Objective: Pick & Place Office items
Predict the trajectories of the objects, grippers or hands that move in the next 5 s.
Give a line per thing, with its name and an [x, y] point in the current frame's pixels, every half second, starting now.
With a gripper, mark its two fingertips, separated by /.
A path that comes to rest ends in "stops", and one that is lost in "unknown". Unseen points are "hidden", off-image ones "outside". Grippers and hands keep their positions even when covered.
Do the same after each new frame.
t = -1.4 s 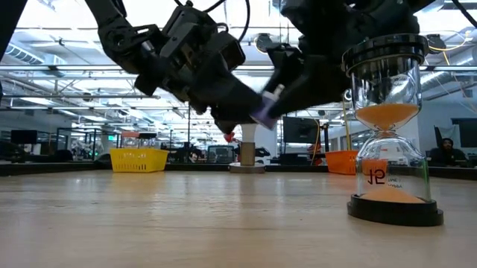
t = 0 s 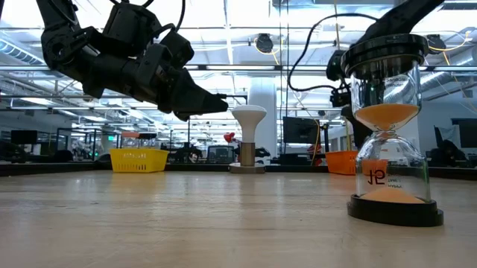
black hourglass with orange sand: [390, 130] [390, 130] [390, 130] [390, 130] [390, 130] [390, 130] [390, 130] [398, 130] [350, 128] [265, 124] [180, 121]
robot's left gripper: [227, 106]/[227, 106] [227, 106]/[227, 106] [227, 107]/[227, 106] [227, 106]/[227, 106] [228, 104]/[228, 104] [257, 107]/[256, 104] [335, 90]/[330, 57] [374, 96]/[389, 57] [416, 116]/[439, 81] [369, 84]/[381, 66] [193, 108]/[199, 104]
robot's right gripper: [356, 145]/[360, 143] [356, 151]/[360, 149] [356, 156]/[361, 155] [352, 155]/[359, 153] [351, 131]/[352, 131] [338, 133]/[338, 133] [334, 126]/[334, 126] [330, 122]/[330, 122] stops

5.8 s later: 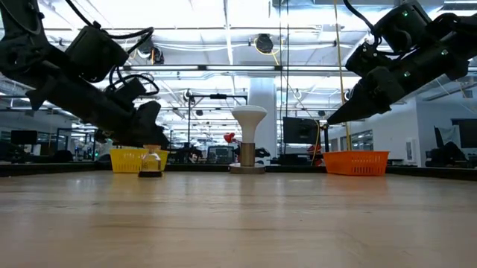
black hourglass with orange sand: [152, 152] [157, 153] [160, 138] [164, 123] [168, 108] [164, 125] [160, 136] [159, 142] [159, 147] stops
robot's left gripper: [156, 146]/[170, 144] [158, 128]/[172, 126] [155, 142]/[167, 142] [154, 130]/[162, 131] [166, 101]/[176, 101] [159, 121]/[168, 123] [160, 128]/[169, 129] [157, 128]/[167, 130] [158, 137]/[168, 139] [157, 117]/[169, 120] [171, 114]/[171, 114]

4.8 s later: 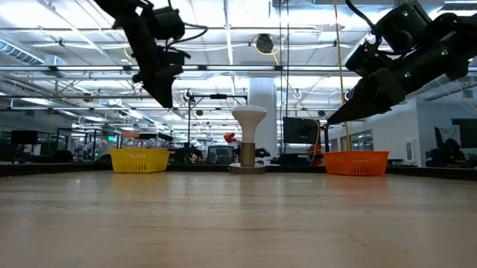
red rectangular block: hidden hidden hidden hidden hidden [39, 80] [169, 85] [270, 72] [279, 64] [279, 67] [279, 69]
robot's left gripper: [167, 107]/[171, 108] [155, 123]/[155, 123] [45, 105]/[44, 104] outside outside outside [161, 92]/[165, 88] [272, 68]/[275, 59] [279, 76]/[281, 69] [279, 79]/[281, 71] [279, 81]/[281, 73]
robot's right gripper: [327, 120]/[327, 120] [322, 101]/[322, 101] [320, 89]/[320, 89] [330, 86]/[330, 86] [333, 86]/[333, 86] [333, 86]/[333, 86] [333, 93]/[333, 93] [334, 77]/[330, 83] [305, 34]/[298, 59] [278, 43]/[275, 65] [273, 45]/[270, 58]

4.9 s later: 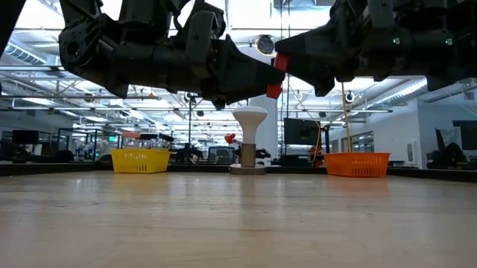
robot's left gripper: [279, 81]/[281, 73] [269, 87]/[276, 77] [229, 72]/[231, 65] [228, 75]/[229, 70] [228, 76]/[229, 72] [211, 88]/[212, 84] [183, 106]/[183, 105] [169, 105]/[169, 105] [159, 101]/[159, 101] [140, 86]/[140, 86] [127, 79]/[127, 79]
robot's right gripper: [273, 44]/[270, 59] [297, 36]/[291, 49] [460, 70]/[436, 79] outside outside outside [432, 90]/[431, 90] [341, 98]/[341, 98] [358, 104]/[358, 104] [365, 93]/[365, 93] [362, 95]/[362, 95]

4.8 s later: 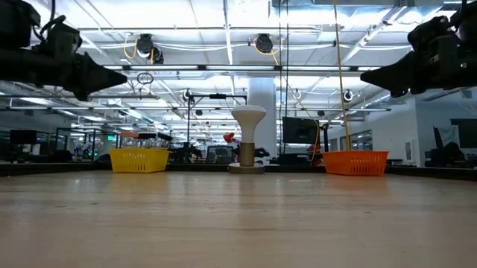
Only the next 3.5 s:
robot's right gripper: [364, 94]/[364, 94] [361, 100]/[361, 100] [360, 94]/[360, 94] [359, 74]/[359, 74] stops

